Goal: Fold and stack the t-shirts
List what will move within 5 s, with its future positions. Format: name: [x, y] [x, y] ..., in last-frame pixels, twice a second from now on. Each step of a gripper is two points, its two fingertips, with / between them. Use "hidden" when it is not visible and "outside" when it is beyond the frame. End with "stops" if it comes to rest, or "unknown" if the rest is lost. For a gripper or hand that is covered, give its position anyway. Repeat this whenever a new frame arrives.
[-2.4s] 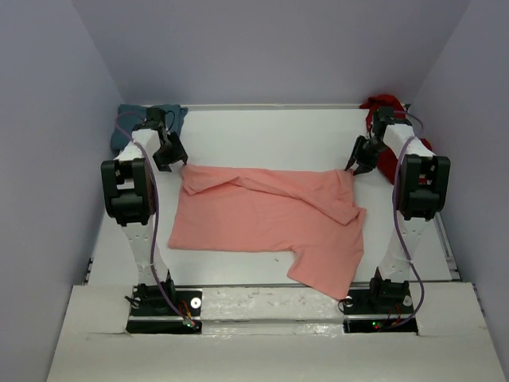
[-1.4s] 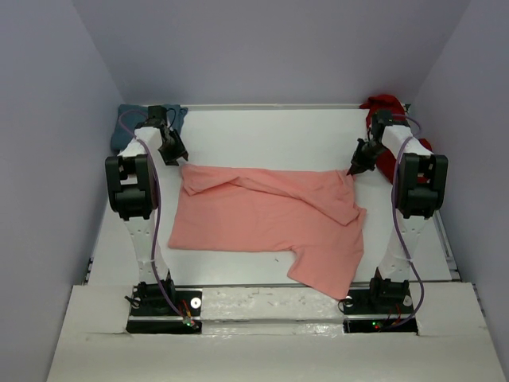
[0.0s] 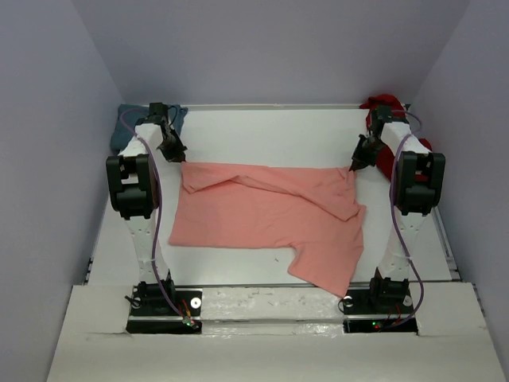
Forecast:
salmon pink t-shirt: [275, 215] [278, 211] [281, 208] [282, 206] [276, 204] [269, 203] stops
robot's left gripper: [185, 162]/[185, 162] [181, 162]/[181, 162] [180, 162]/[180, 162] [179, 163]/[179, 163] [177, 163]/[177, 163] [168, 164]/[180, 156] [174, 162]/[188, 154] [198, 143]/[215, 138] [231, 152]/[246, 148] [246, 161]/[261, 158] [263, 169]/[278, 167]
robot's right gripper: [353, 170]/[353, 170] [359, 168]/[359, 168] [368, 168]/[368, 168] [370, 166]/[370, 166] [369, 158]/[382, 165] [358, 146]/[373, 157] [305, 143]/[319, 149] [303, 157]/[317, 162] [298, 167]/[311, 171] [298, 160]/[309, 164] [299, 163]/[308, 165]

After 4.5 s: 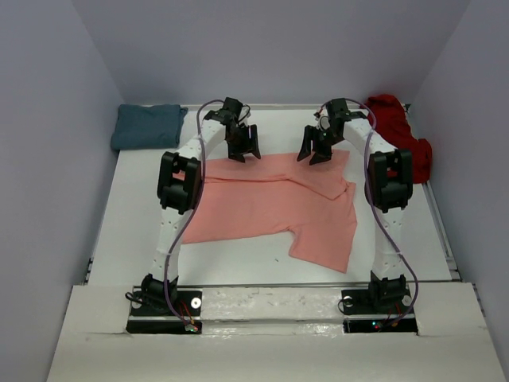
robot's left gripper: [246, 161]/[261, 158] [263, 169]/[278, 167] [263, 174]/[278, 172] [263, 174]/[278, 172] [263, 174]/[278, 172] [263, 174]/[278, 172] [262, 174]/[276, 171] [257, 172]/[272, 169] stops
robot's right gripper: [298, 160]/[309, 164] [299, 163]/[308, 165] [304, 165]/[304, 165] [304, 169]/[304, 169] [292, 198]/[292, 198] [282, 191]/[296, 195] [316, 156]/[327, 161] [320, 152]/[330, 156] [334, 154]/[342, 159] [331, 164]/[339, 168] [332, 163]/[336, 166]

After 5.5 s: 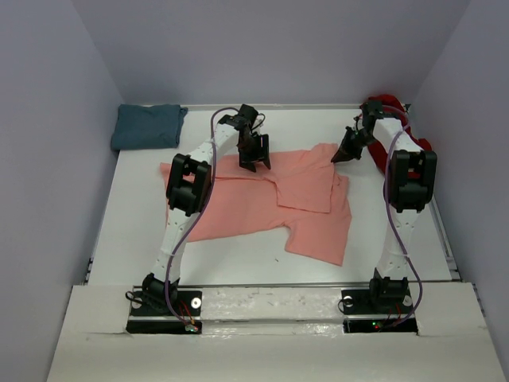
salmon pink t-shirt: [264, 198] [265, 195] [268, 194] [270, 192] [270, 192] [270, 191] [270, 191] [272, 191] [274, 189] stops
robot's left gripper: [255, 171]/[270, 168] [247, 166]/[262, 162] [202, 136]/[219, 129] [197, 189]/[214, 181] [186, 189]/[204, 182] [175, 176]/[194, 172] [176, 183]/[194, 179] [186, 184]/[188, 183] [182, 183]/[182, 183] [172, 183]/[189, 177] [184, 183]/[196, 169]
robot's right gripper: [333, 161]/[333, 161] [333, 147]/[333, 147] [333, 149]/[333, 149] [335, 148]/[335, 148] [334, 148]/[334, 148] [334, 147]/[334, 147] [335, 147]/[335, 147] [336, 147]/[336, 147] [340, 146]/[340, 146] stops

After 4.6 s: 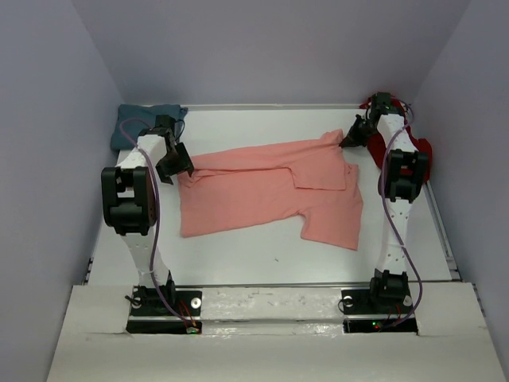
robot's left gripper: [174, 183]/[191, 176] [181, 183]/[192, 167] [179, 188]/[184, 171] [183, 189]/[186, 176] [187, 188]/[189, 175] [189, 188]/[190, 178] [191, 185]/[191, 182] [188, 177]/[189, 172] [188, 175]/[188, 175] [185, 181]/[185, 181] [182, 182]/[182, 182]

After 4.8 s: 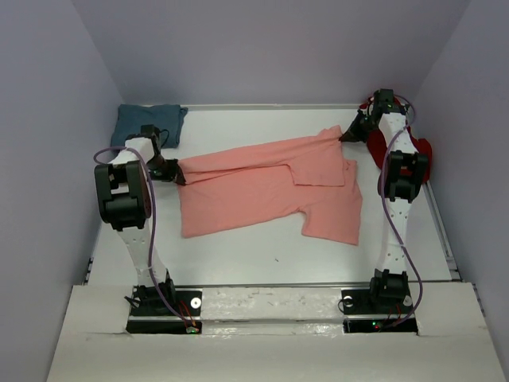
robot's left gripper: [184, 183]/[184, 183] [182, 181]/[182, 181] [183, 189]/[183, 189] [177, 191]/[177, 191] [173, 196]/[178, 177] [173, 192]/[179, 173] [171, 194]/[178, 176] [165, 187]/[173, 169] [168, 181]/[176, 164] [177, 173]/[184, 159] [184, 168]/[185, 166]
robot's right gripper: [341, 140]/[341, 140] [341, 141]/[341, 141] [341, 138]/[341, 138] [341, 137]/[341, 137] [340, 132]/[347, 138] [342, 131]/[349, 138] [343, 132]/[351, 140] [342, 124]/[349, 132] [339, 126]/[346, 135] [332, 130]/[337, 137] [333, 134]/[334, 136]

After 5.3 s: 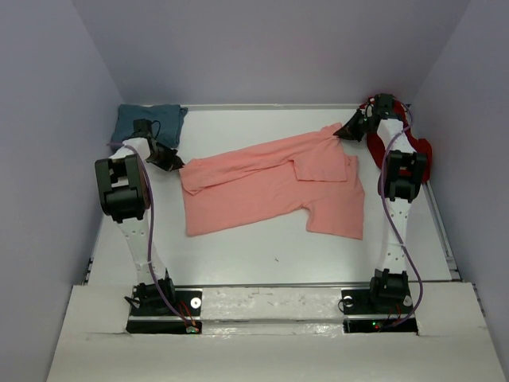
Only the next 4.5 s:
robot's left gripper: [185, 166]/[185, 166] [186, 151]/[186, 151] [190, 146]/[190, 146] [189, 148]/[195, 137] [184, 149]/[191, 138] [179, 138]/[187, 128] [190, 136]/[198, 127] [212, 148]/[220, 140] stops
robot's right gripper: [334, 135]/[334, 135] [337, 140]/[337, 140] [340, 144]/[340, 144] [338, 132]/[348, 142] [343, 123]/[353, 133] [342, 128]/[350, 137] [342, 131]/[348, 137] [344, 135]/[344, 135] [345, 135]/[345, 135] [349, 137]/[349, 137]

